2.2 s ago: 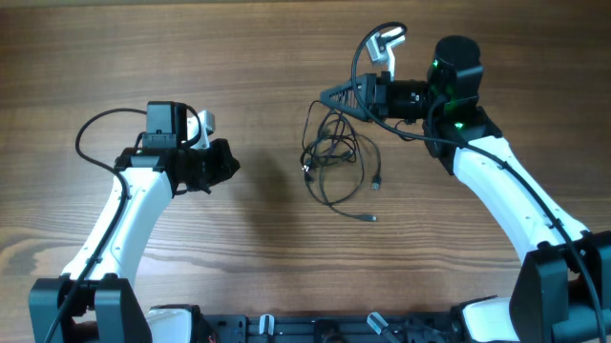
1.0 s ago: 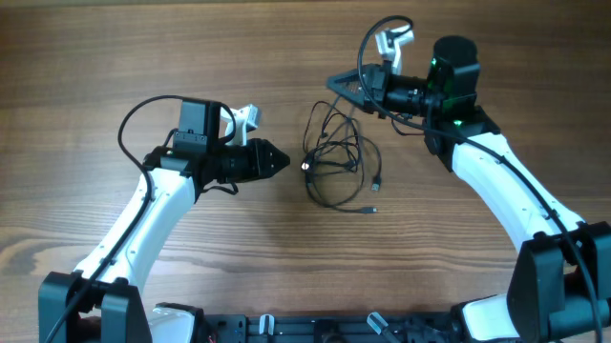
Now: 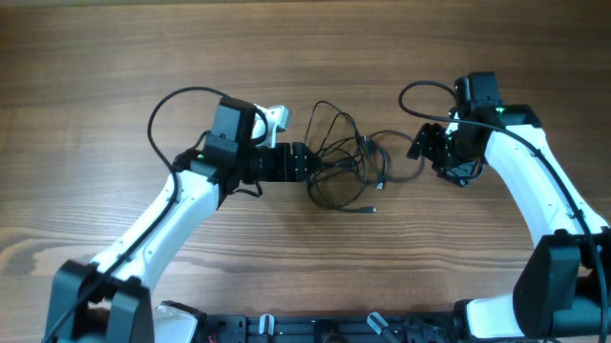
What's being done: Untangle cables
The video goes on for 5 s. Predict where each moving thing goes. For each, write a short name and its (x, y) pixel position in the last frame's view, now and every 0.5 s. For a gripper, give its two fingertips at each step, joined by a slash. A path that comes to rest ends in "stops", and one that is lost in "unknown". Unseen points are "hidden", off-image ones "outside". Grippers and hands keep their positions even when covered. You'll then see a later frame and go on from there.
thick black cable: (363, 171) (363, 171) (363, 171) (363, 171) (363, 171) (363, 171) (363, 171) (363, 171) (368, 172) (288, 128) (302, 155)
black cable with silver USB plug: (346, 169) (346, 170) (347, 172) (347, 172) (347, 172) (347, 172) (347, 172) (347, 172) (353, 175) (296, 124) (301, 151)
thin black cable: (336, 146) (337, 147) (338, 148) (338, 148) (338, 148) (336, 148) (338, 149) (340, 151) (346, 155) (277, 122) (300, 135)
robot's left gripper: (294, 163)/(320, 163) (320, 185)/(339, 182) (327, 179)/(346, 178) (326, 159)/(350, 148) (344, 133)/(347, 130) (311, 102)/(311, 101) (310, 141)/(333, 145) (320, 143)/(334, 149) (330, 146)/(330, 146) (277, 91)/(277, 91) (297, 107)/(297, 107)
robot's right gripper: (409, 155)/(438, 173) (404, 157)/(434, 175) (404, 158)/(434, 175) (403, 158)/(433, 175) (402, 159)/(432, 176) (402, 159)/(431, 175) (402, 159)/(432, 176) (402, 160)/(431, 176) (402, 160)/(431, 176) (374, 150)/(402, 161) (324, 141)/(349, 145)

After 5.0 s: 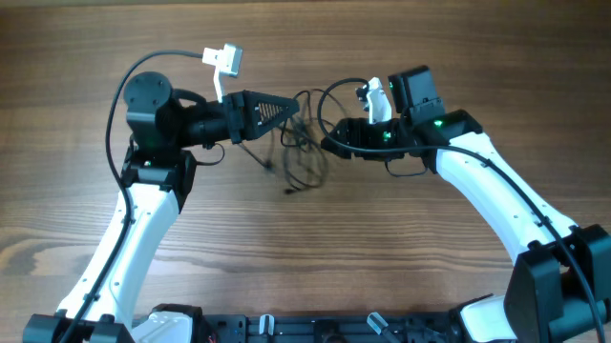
thick black cable: (302, 155) (327, 176) (320, 180) (313, 178) (309, 172) (300, 165) (289, 166) (284, 166) (284, 166) (287, 155) (288, 149)
black cable with silver USB plug: (301, 151) (319, 182) (314, 183) (309, 181) (305, 176) (295, 168) (286, 166) (284, 166) (284, 166) (286, 157) (287, 152)
thin black cable: (300, 135) (306, 169) (305, 168) (301, 162) (295, 151) (285, 137) (281, 143) (281, 145) (284, 145) (289, 136) (290, 132)
robot's left gripper: (297, 107)/(297, 107) (299, 119)/(299, 119) (299, 119)/(299, 119) (297, 105)/(297, 105) (294, 87)/(294, 87) (264, 50)/(264, 50) (230, 137)/(247, 114) (257, 148)/(278, 138) (278, 142)/(281, 141) (290, 100)/(290, 100) (292, 103)/(292, 103)
robot's right gripper: (324, 141)/(349, 145) (316, 117)/(338, 128) (328, 161)/(353, 176) (314, 181)/(340, 180) (303, 159)/(328, 155) (302, 160)/(324, 160) (312, 162)/(337, 165) (317, 167)/(343, 170) (319, 168)/(345, 172) (313, 170)/(338, 171) (296, 158)/(316, 152)

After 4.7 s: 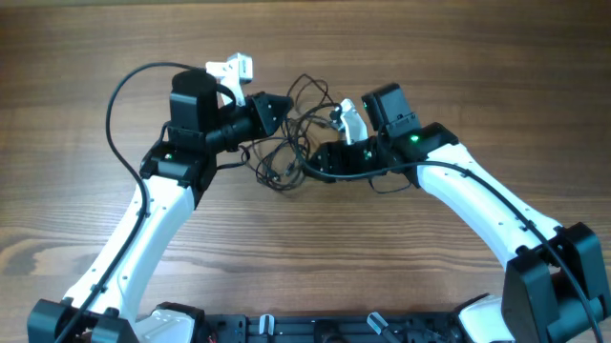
thick black cable: (288, 149) (288, 151) (287, 159) (292, 154) (308, 128) (323, 103) (324, 97) (319, 98) (302, 109) (285, 120) (279, 125)
black cable with silver USB plug: (287, 152) (287, 153) (286, 160) (289, 166) (302, 167) (314, 168) (329, 151) (340, 141) (345, 142) (350, 143) (352, 144)
thin black cable: (292, 131) (288, 136) (284, 146) (287, 154) (295, 158) (302, 162) (316, 142) (326, 131) (330, 131) (334, 131) (335, 131)
robot's left gripper: (291, 102)/(291, 102) (292, 104)/(292, 104) (292, 108)/(293, 104) (250, 156)/(261, 144) (255, 158)/(269, 144) (281, 144)/(299, 134) (281, 161)/(303, 148) (276, 164)/(301, 150) (294, 174)/(324, 166) (289, 176)/(320, 168) (277, 179)/(308, 171)
robot's right gripper: (305, 170)/(327, 168) (292, 151)/(312, 144) (299, 146)/(299, 146) (312, 140)/(312, 140) (306, 48)/(307, 47) (339, 43)/(340, 43) outside (352, 83)/(355, 84) (303, 3)/(306, 3) outside outside

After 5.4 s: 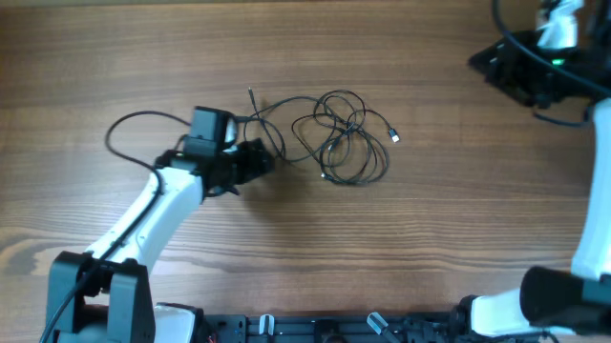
thick black cable: (279, 125) (279, 125) (279, 125) (283, 112) (286, 99) hidden (583, 105) (548, 75) (516, 82) (555, 109) (552, 130)
robot's left gripper: (241, 175)/(273, 160) (192, 187)/(225, 160) (188, 189)/(222, 162) (188, 191)/(222, 164) stops
robot's right gripper: (468, 63)/(484, 76) (368, 111)/(391, 120) (313, 137)/(336, 144) (323, 132)/(324, 132) (340, 38)/(340, 38) outside outside (566, 12)/(566, 12) (570, 52)/(570, 53) outside (551, 73)/(591, 109)

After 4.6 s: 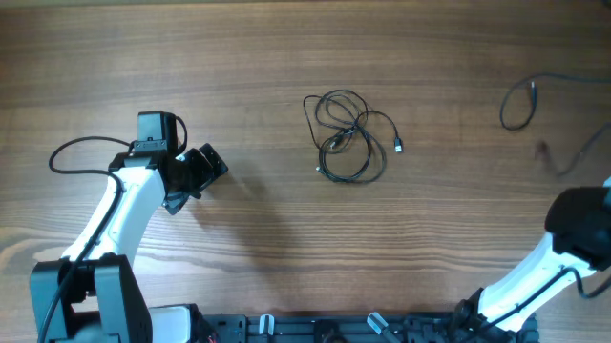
thick black cable: (565, 116) (547, 135) stops
black cable with silver USB plug: (352, 144) (352, 144) (352, 144) (352, 144) (352, 144) (352, 144) (352, 144) (352, 144) (349, 147) (331, 160) (305, 160)
thin black cable: (337, 129) (337, 129) (337, 129) (337, 129) (337, 129) (337, 129) (337, 129) (339, 129) (338, 132) (329, 148) (307, 154)
robot's left gripper: (188, 195)/(222, 168) (194, 191)/(227, 164) (247, 157)/(282, 145) (290, 127)/(325, 126) (303, 126)/(316, 125) (302, 138)/(302, 138) (291, 113)/(317, 112) (304, 125)/(326, 124) (322, 121)/(322, 121) (326, 111)/(326, 111) (307, 103)/(307, 103)
robot's right gripper: outside (521, 69)/(563, 100) (433, 101)/(479, 115) (424, 125)/(472, 139) (439, 137)/(492, 154) (420, 148)/(469, 163) (390, 150)/(435, 161) (389, 153)/(433, 166) (389, 153)/(433, 167) (384, 136)/(426, 147) (348, 154)/(387, 162)

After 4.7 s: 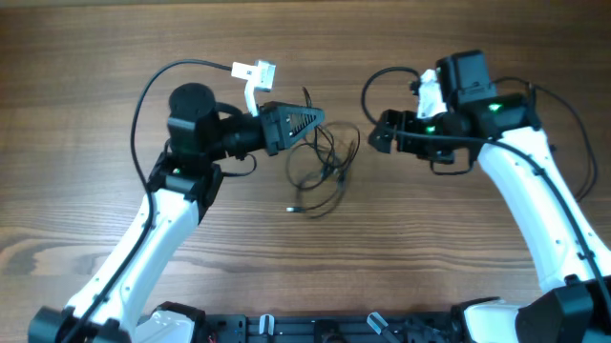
black cable with silver USB plug: (324, 166) (292, 156) (268, 152) (270, 164) (249, 162) (248, 157) (239, 150) (234, 150) (236, 157) (238, 164) (253, 164)
thin black cable: (326, 154) (294, 153) (271, 156) (274, 171) (253, 171) (252, 169) (244, 163) (235, 164) (231, 169) (227, 175) (231, 179)
robot's left gripper: (322, 115)/(322, 115) (279, 88)/(279, 88) (258, 77)/(258, 77) (254, 79)/(254, 79) (242, 71)/(242, 71) (238, 64)/(238, 64) (224, 48)/(224, 48) (221, 42)/(221, 42) (212, 37)/(212, 38) (250, 93)/(250, 93) (262, 134)/(275, 128)
robot's right gripper: (368, 140)/(410, 149) (337, 156)/(376, 165) (311, 166)/(350, 172) (295, 157)/(332, 165) (269, 199)/(306, 196) (266, 200)/(304, 194) (261, 193)/(293, 189) (240, 200)/(267, 195) (240, 181)/(268, 177) (285, 185)/(316, 187) (322, 168)/(356, 176)

